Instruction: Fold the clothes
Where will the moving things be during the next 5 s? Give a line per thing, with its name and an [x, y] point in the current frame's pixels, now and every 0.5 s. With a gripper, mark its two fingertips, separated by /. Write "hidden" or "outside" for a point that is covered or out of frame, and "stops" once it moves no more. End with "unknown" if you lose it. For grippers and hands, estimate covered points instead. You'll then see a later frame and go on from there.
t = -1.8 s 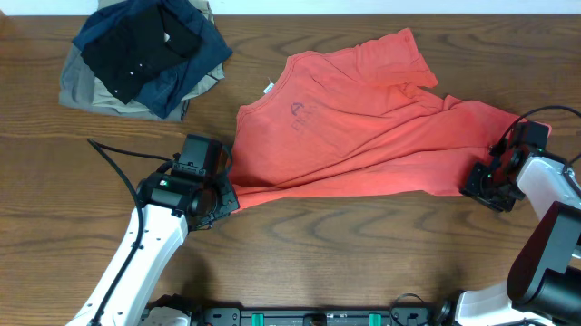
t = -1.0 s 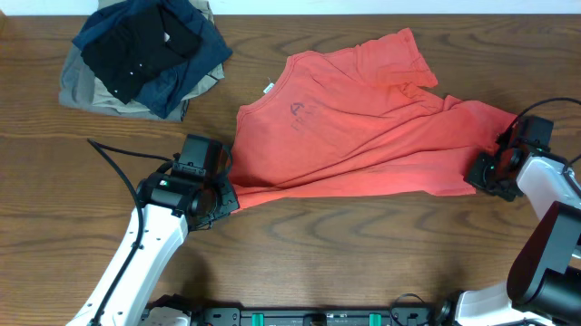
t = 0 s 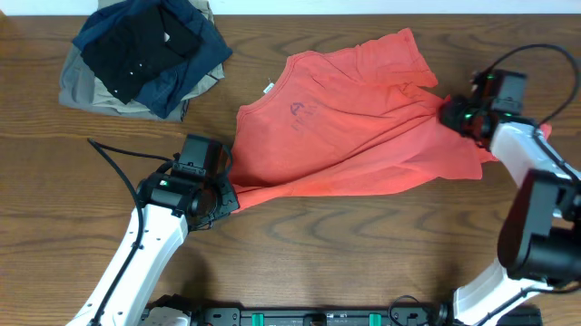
red t-shirt: [367, 127] [365, 127] [365, 127] [365, 127] [365, 127] [363, 128] [356, 135] [353, 138] stops
robot's left gripper: [223, 203]/[224, 202] [223, 203]/[224, 202] [223, 202]/[224, 201] [223, 202]/[224, 201] [223, 202]/[224, 201] [223, 205]/[223, 204] [213, 200]/[215, 199] [209, 212]/[210, 212] stops
robot's right gripper: [436, 109]/[453, 118] [459, 113]/[494, 134] [455, 139]/[474, 147] [457, 145]/[466, 149] [464, 150]/[464, 151] [475, 151]/[475, 151] [500, 157]/[503, 159] [486, 167]/[509, 183] [465, 177]/[482, 188] [463, 185]/[468, 188] [464, 189]/[465, 190]

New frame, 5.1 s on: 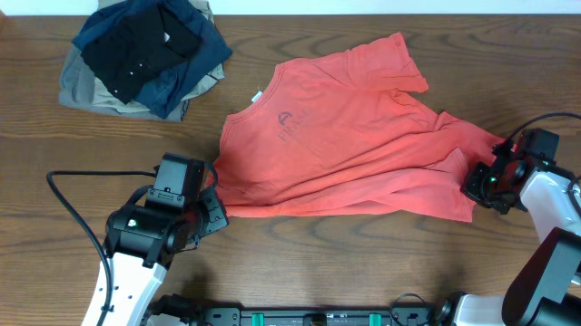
red t-shirt: [352, 139] [352, 139] [352, 139] [352, 139] [352, 138] [340, 157] [328, 178] [341, 159] [373, 81] [368, 38] [377, 118]
robot's left gripper: [213, 212]/[214, 212] [213, 212]/[214, 212] [213, 212]/[214, 212] [213, 212]/[214, 212] [212, 190]/[213, 190] [158, 166]/[160, 166] [109, 171]/[111, 171] [157, 111]/[158, 111] outside outside [210, 77]/[212, 77]
robot's right gripper: [463, 189]/[465, 190] [463, 189]/[467, 191] [465, 191]/[465, 191] [465, 193]/[465, 193] [481, 180]/[481, 180] [535, 155]/[535, 155] [558, 136]/[558, 136] [539, 106]/[539, 106] [576, 15]/[576, 15] outside [573, 81]/[573, 81]

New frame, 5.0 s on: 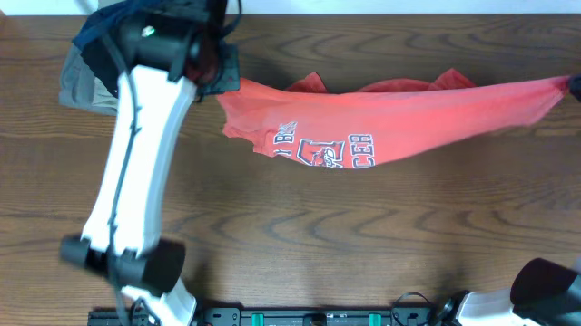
red t-shirt: [377, 118] [350, 95] [386, 50] [423, 29] [371, 101] [371, 114] [382, 142] [365, 167] [354, 181] stops
robot's left gripper: [210, 77]/[212, 77] [183, 5]/[184, 4] outside outside [217, 90]/[218, 90] [196, 112]/[198, 112] [208, 188]/[210, 188] [191, 223]/[234, 219] [244, 161]/[255, 161] [280, 162]/[281, 162] [282, 158]/[282, 158]
robot's right gripper: [573, 81]/[573, 81] [558, 35]/[558, 35] outside outside [537, 85]/[537, 85] [572, 126]/[572, 126] [575, 179]/[576, 179] [528, 175]/[577, 214] [506, 165]/[517, 172] [465, 174]/[469, 177] [448, 184]/[451, 186]

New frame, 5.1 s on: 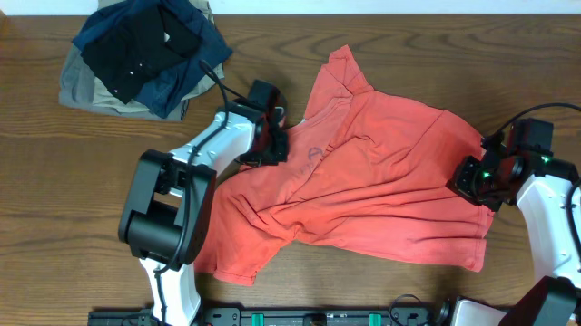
red t-shirt: [354, 181] [322, 174] [316, 172] [316, 172] [316, 172] [318, 171] [321, 172] [321, 172] [321, 172] [333, 165] [378, 156]
robot's left gripper: [278, 157]/[279, 157] [200, 157]/[200, 156] [177, 152]/[178, 151] [192, 157]/[214, 147] [201, 160]/[228, 150] stops
robot's right gripper: [448, 184]/[450, 186] [446, 191]/[448, 193] [441, 179]/[448, 183] [447, 169]/[455, 174] [449, 170]/[455, 173] [457, 161]/[457, 161] [492, 129]/[492, 129] [465, 133]/[465, 133] [444, 145]/[444, 145] [459, 131]/[461, 132] [507, 118]/[511, 121]

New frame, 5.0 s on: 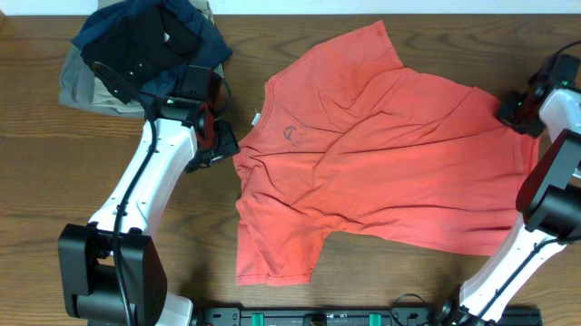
robot's left gripper: [202, 157]/[229, 147] [195, 164]/[235, 149] [196, 174]/[239, 163] [183, 193]/[229, 182] [200, 243]/[243, 230] [208, 258]/[246, 246] [225, 267]/[263, 258] [216, 272]/[254, 261] [230, 270]/[248, 264] [240, 267]/[241, 267] [240, 268]/[241, 267]
robot's right gripper: [509, 117]/[514, 120] [526, 79]/[554, 97] [515, 93]/[541, 112] [501, 126]/[547, 155] [466, 182]/[510, 211] [456, 181]/[497, 209] [456, 179]/[497, 207] [456, 179]/[496, 207] [455, 180]/[496, 209] [462, 183]/[503, 214] [521, 200]/[549, 245]

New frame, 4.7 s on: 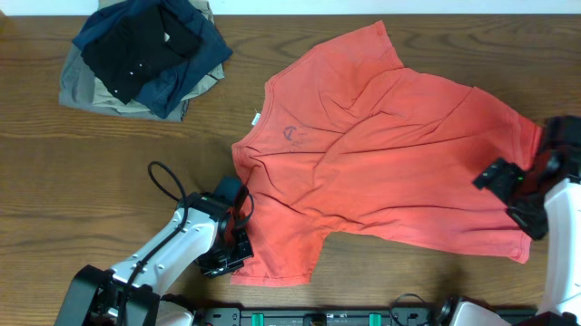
robot's left gripper: [240, 267]/[241, 267] [240, 268]/[241, 267] [240, 268]/[241, 268] [240, 268]/[240, 268] [240, 268]/[240, 268] [242, 246]/[243, 246] [240, 213]/[241, 213] [209, 207]/[209, 207] [197, 211]/[229, 208] [220, 240]/[250, 236] [231, 250]/[260, 245]
robot's right gripper: [483, 188]/[521, 224] [518, 212]/[542, 257] [516, 228]/[531, 273] [508, 230]/[523, 273] [513, 243]/[517, 258] [509, 256]/[509, 256] [515, 251]/[515, 251] [517, 248]/[517, 248] [523, 235]/[523, 235] stops

